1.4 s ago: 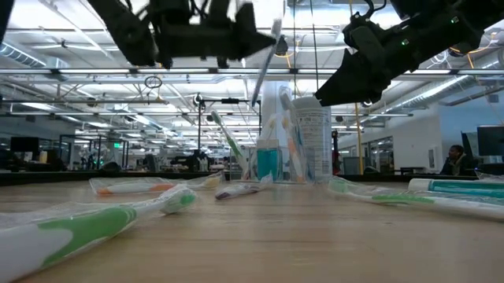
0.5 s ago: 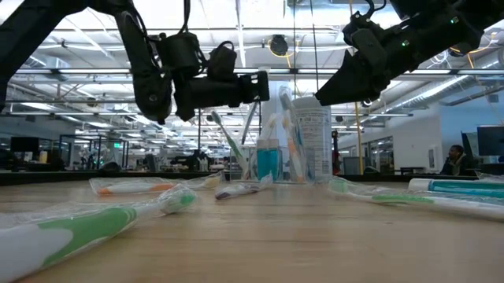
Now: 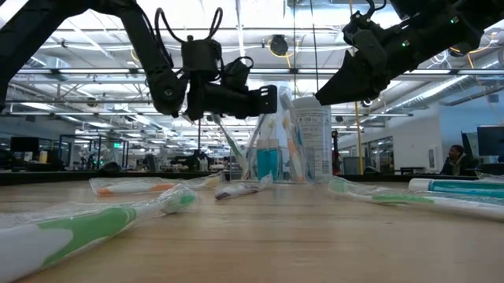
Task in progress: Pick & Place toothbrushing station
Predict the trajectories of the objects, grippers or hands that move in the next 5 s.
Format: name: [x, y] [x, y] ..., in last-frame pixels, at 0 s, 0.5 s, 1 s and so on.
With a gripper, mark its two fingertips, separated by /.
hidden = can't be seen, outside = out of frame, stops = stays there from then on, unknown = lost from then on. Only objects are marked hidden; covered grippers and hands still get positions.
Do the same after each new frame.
blue wrapped toothbrush: [257, 131] [253, 137] [249, 143] [247, 146] stops
white wrapped toothbrush: [492, 178] [492, 178] [492, 178] [492, 178] [492, 178] [492, 178] [492, 178] [492, 178] [492, 178] [487, 178] [437, 164]
robot's left gripper: [269, 105]/[269, 105] [264, 111]/[265, 111] [247, 121]/[251, 123] [230, 96]/[240, 99] [216, 74]/[226, 75] [230, 77]/[238, 77] [240, 62]/[248, 59] [239, 65]/[247, 63] [240, 65]/[248, 63] [239, 70]/[247, 68] [239, 70]/[246, 69]
robot's right gripper: [318, 96]/[322, 101] [318, 96]/[323, 101] [318, 96]/[323, 101] [323, 101]/[327, 107] [410, 138]/[417, 143] [489, 171]/[502, 168] [496, 169]/[500, 161] [490, 168]/[499, 161] [497, 173]/outside [497, 180]/[502, 176] [465, 183]/[468, 182]

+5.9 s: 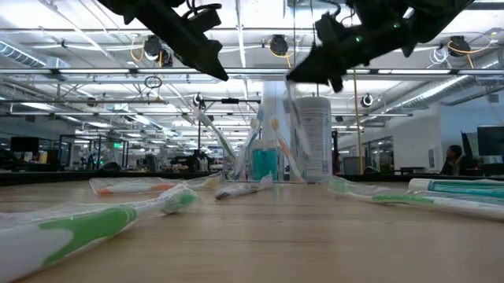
white wrapped toothbrush: [298, 119] [292, 107] [297, 130] [298, 138] stops
orange wrapped toothbrush: [156, 186] [156, 186] [156, 186] [156, 186] [156, 186] [156, 186] [156, 186] [156, 186] [157, 186] [183, 143] [211, 100]
robot's left gripper: [222, 76]/[228, 79] [220, 79]/[226, 82] [220, 79]/[226, 82] [220, 80]/[227, 81] [208, 103]/[212, 101] [192, 112]/[198, 106] [184, 139]/[192, 133] [194, 188]/[204, 188] [194, 191]/[199, 192] [207, 152]/[209, 151] [233, 66]/[235, 65]
robot's right gripper: [288, 76]/[290, 78] [289, 59]/[291, 60] [297, 90]/[299, 90] [303, 108]/[309, 108] [305, 113]/[311, 112] [308, 119]/[314, 118] [304, 117]/[310, 117] [301, 114]/[305, 117] stops

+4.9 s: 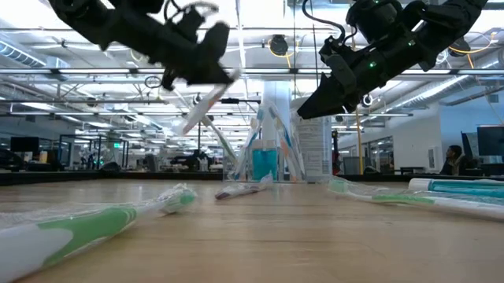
orange wrapped toothbrush: [207, 104] [222, 88] [245, 99] [247, 116] [247, 134] [238, 140] [230, 140] stops
robot's left gripper: [231, 82]/[232, 81] [231, 68]/[232, 67] [259, 77]/[261, 77] [255, 95]/[257, 94] [261, 104]/[263, 104] [246, 109]/[248, 110] [226, 109]/[229, 111] [226, 119]/[231, 121] [225, 135]/[228, 136] [245, 126]/[248, 124] [253, 117]/[256, 116]
robot's right gripper: [301, 112]/[304, 115] [301, 113]/[305, 116] [301, 113]/[305, 116] [311, 128]/[314, 129] [307, 120]/[310, 122] [307, 119]/[310, 123] [307, 119]/[310, 123] [306, 119]/[311, 123] [306, 119]/[311, 123] [306, 117]/[310, 125] [317, 131]/[321, 139]

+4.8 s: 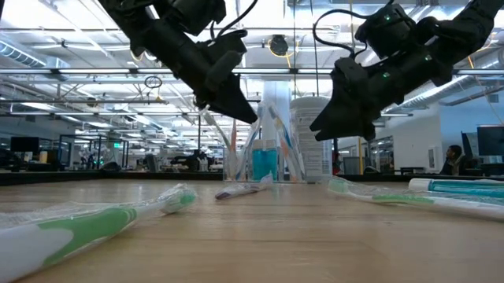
small blue mouthwash bottle: [460, 188] [460, 188] [460, 188] [460, 188] [460, 188] [457, 188] [455, 188] [457, 189] [444, 185] [411, 175] [350, 143]
robot's left gripper: [251, 119]/[254, 117] [260, 110]/[262, 109] [264, 104]/[266, 102] [264, 104]/[265, 104] [263, 105]/[264, 105] [262, 107]/[263, 107] [263, 105]/[265, 104] [260, 109]/[262, 108] [255, 116]/[257, 116] [243, 112]/[244, 112] [220, 72]/[222, 72]
robot's right gripper: [313, 128]/[318, 136] [322, 130]/[325, 139] [333, 80]/[328, 98] [351, 47]/[348, 64] [419, 129]/[419, 140] [420, 170]/[421, 181] [414, 181]/[417, 191] [431, 214]/[431, 218] [418, 205]/[417, 209] [362, 164]/[361, 169] [285, 73]/[287, 77]

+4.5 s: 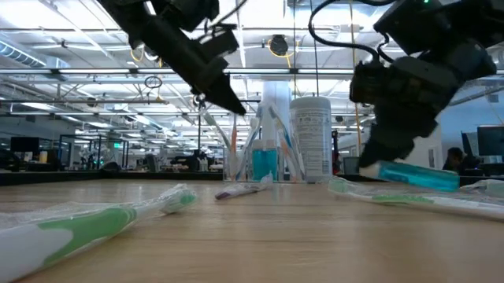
small blue mouthwash bottle: [411, 175] [350, 143] [289, 110] [266, 93] [268, 87] [269, 90] [269, 90] [269, 88] [269, 89] [270, 88] [263, 96]
robot's left gripper: [243, 112]/[244, 112] [220, 72]/[222, 72] [223, 72]/[225, 71] [234, 93]/[236, 89] [245, 96]/[246, 93] [243, 97]/[244, 93] [255, 79]/[257, 66] [264, 95]/[269, 83] [267, 92]/[270, 84] [268, 88]/[270, 83] [264, 95]/[267, 91]
robot's right gripper: [362, 164]/[361, 169] [285, 73]/[287, 77] [252, 82]/[256, 84] [254, 64]/[257, 67] stops

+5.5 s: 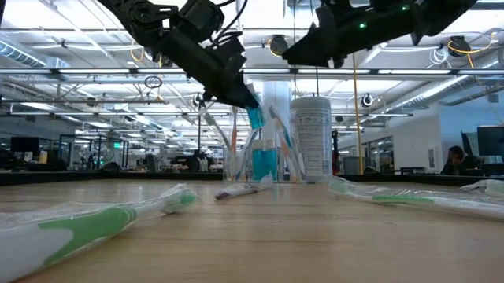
small blue mouthwash bottle: [254, 106] [258, 116] [261, 113] [253, 128] [256, 146] [258, 154] [259, 160] stops
robot's left gripper: [253, 107]/[257, 105] [258, 117]/[260, 116] [260, 114]/[262, 113] [256, 126]/[258, 125] [255, 142]/[259, 142] [254, 114]/[262, 116] [255, 114]/[263, 116] [227, 90]/[231, 91] [221, 82]/[224, 79] [206, 65]/[210, 63] [211, 74]/[217, 72]
robot's right gripper: [284, 57]/[289, 62] [288, 55]/[293, 59] [288, 55]/[293, 59] [288, 55]/[293, 60] [288, 57]/[293, 62] [289, 59]/[294, 64] [289, 61]/[294, 66] [296, 78]/[299, 82] [283, 80]/[284, 90] [289, 120]/[297, 128] [365, 177]/[377, 181]

